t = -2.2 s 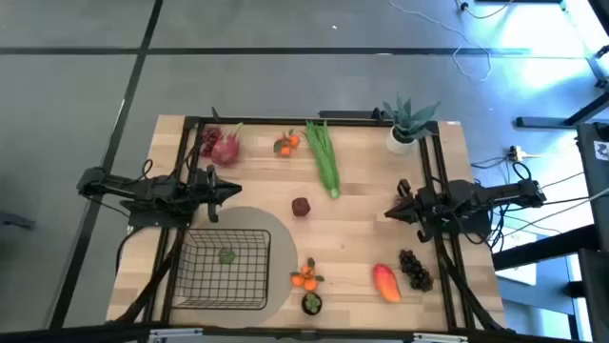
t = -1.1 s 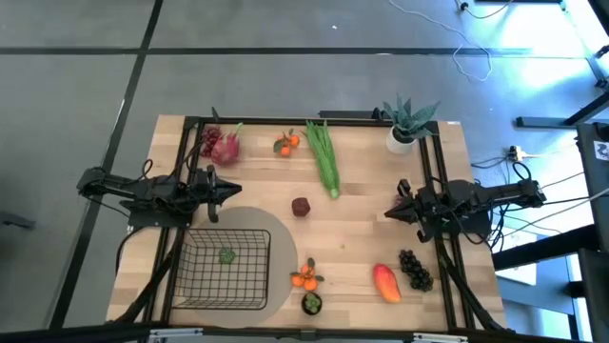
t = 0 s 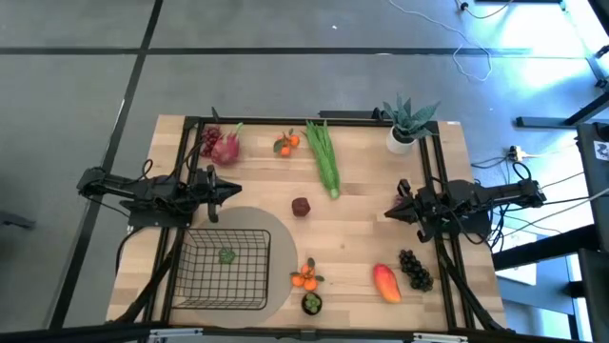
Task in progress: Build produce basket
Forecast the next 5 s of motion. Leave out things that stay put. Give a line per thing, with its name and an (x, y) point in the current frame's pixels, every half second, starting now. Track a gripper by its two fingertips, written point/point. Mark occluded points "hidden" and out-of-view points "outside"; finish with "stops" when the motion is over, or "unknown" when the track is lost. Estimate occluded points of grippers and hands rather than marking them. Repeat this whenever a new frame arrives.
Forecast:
robot's left gripper: (241, 187)/(241, 189) (238, 184)/(238, 186) (230, 166)/(230, 168) (230, 159)/(231, 161) (236, 167)/(237, 168) (238, 168)/(239, 169) (233, 158)/(239, 160) (221, 144)/(227, 146) stops

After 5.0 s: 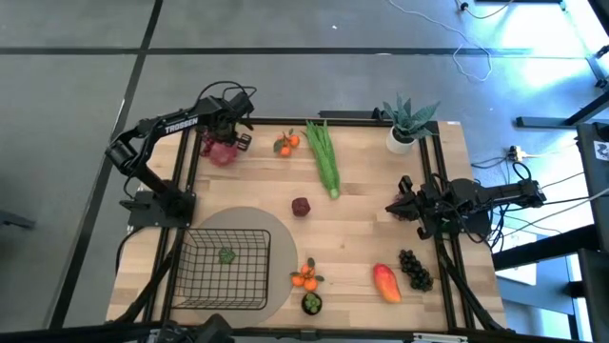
pink dragon fruit: (224, 149) (226, 151) (233, 155) (240, 187) (245, 227) (248, 254) (247, 256) stops
robot's left gripper: (224, 141)/(226, 142) (227, 140)/(227, 140) (231, 144)/(231, 144) (236, 177)/(236, 177) (248, 214)/(248, 214) (247, 247)/(247, 247) (246, 247)/(246, 247) (250, 249)/(250, 249) (250, 246)/(250, 246) (252, 240)/(252, 240) (252, 237)/(253, 240)
robot's right gripper: (386, 210)/(386, 210) (386, 210)/(386, 210) (386, 210)/(386, 210) (389, 208)/(389, 208) (389, 199)/(389, 199) (374, 200)/(374, 200) (367, 203)/(367, 203) (367, 208)/(367, 208) stops

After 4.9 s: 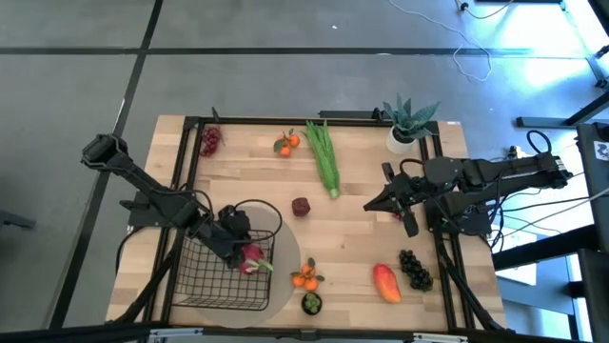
robot's left gripper: (252, 237)/(253, 241) (251, 232)/(251, 235) (245, 208)/(246, 211) (241, 177)/(243, 181) (230, 154)/(233, 157) (232, 169)/(234, 172) (234, 187)/(235, 190) (239, 217)/(238, 220) (243, 223)/(242, 227) stops
robot's right gripper: (364, 210)/(364, 210) (364, 210)/(364, 210) (366, 202)/(366, 202) (350, 191)/(350, 191) (335, 198)/(335, 198) (332, 222)/(332, 222) (350, 261)/(350, 261) (375, 261)/(375, 261) (383, 263)/(386, 260) (378, 268)/(384, 261) (365, 275)/(371, 268)

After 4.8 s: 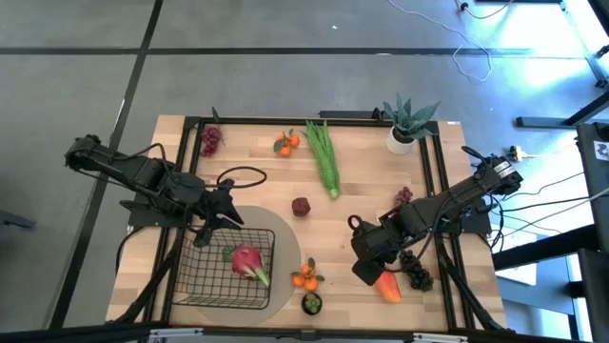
red-orange mango: (386, 283) (386, 283) (386, 283) (386, 283) (386, 283) (386, 283) (386, 283) (385, 284) (384, 285) (384, 285) (355, 272)
robot's right gripper: (370, 272)/(376, 265) (368, 267)/(374, 261) (373, 263)/(381, 258) (374, 267)/(383, 261) (373, 283)/(394, 269) (374, 287)/(395, 271) (373, 287)/(392, 272) (372, 289)/(383, 280) (372, 287)/(386, 277) (370, 286)/(382, 276) (353, 281)/(364, 268)

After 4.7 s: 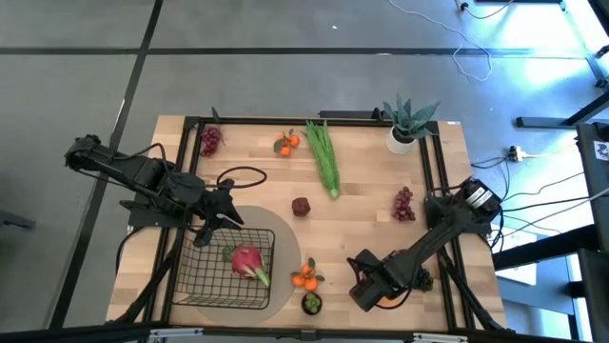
red-orange mango: (383, 285) (336, 264) (289, 243) (258, 251) (248, 270) (251, 280) (254, 282) (254, 282) (252, 285) (250, 288) (248, 289)
robot's left gripper: (243, 224)/(242, 228) (243, 224)/(242, 228) (242, 224)/(241, 228) (224, 221)/(221, 225) (219, 220)/(217, 224) (219, 220)/(217, 224) (220, 219)/(217, 223) (220, 219)/(217, 223) (214, 227)/(212, 230) stops
robot's right gripper: (368, 286)/(379, 275) (336, 268)/(346, 253) (275, 246)/(281, 230) (249, 254)/(253, 238) (244, 282)/(244, 266) (249, 294)/(247, 279) (252, 291)/(249, 275) (252, 291)/(250, 274) (250, 287)/(248, 268) (249, 287)/(248, 267) (263, 263)/(265, 242)

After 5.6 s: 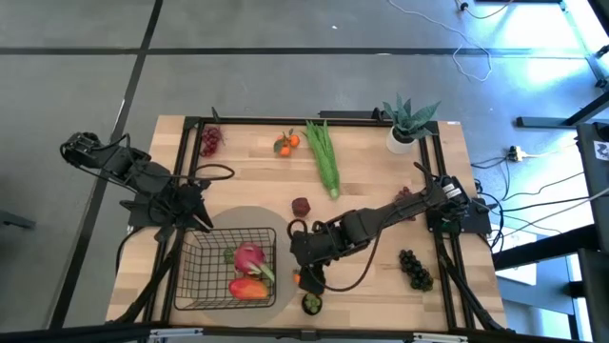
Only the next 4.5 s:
robot's left gripper: (212, 227)/(210, 231) (213, 227)/(210, 231) (217, 221)/(215, 225) (222, 210)/(221, 214) (232, 195)/(232, 199) stops
robot's right gripper: (301, 274)/(305, 256) (300, 271)/(303, 252) (297, 230)/(296, 212) (301, 212)/(298, 196) (301, 214)/(298, 198) (300, 214)/(297, 198) (298, 214)/(297, 198) (302, 217)/(297, 195) stops

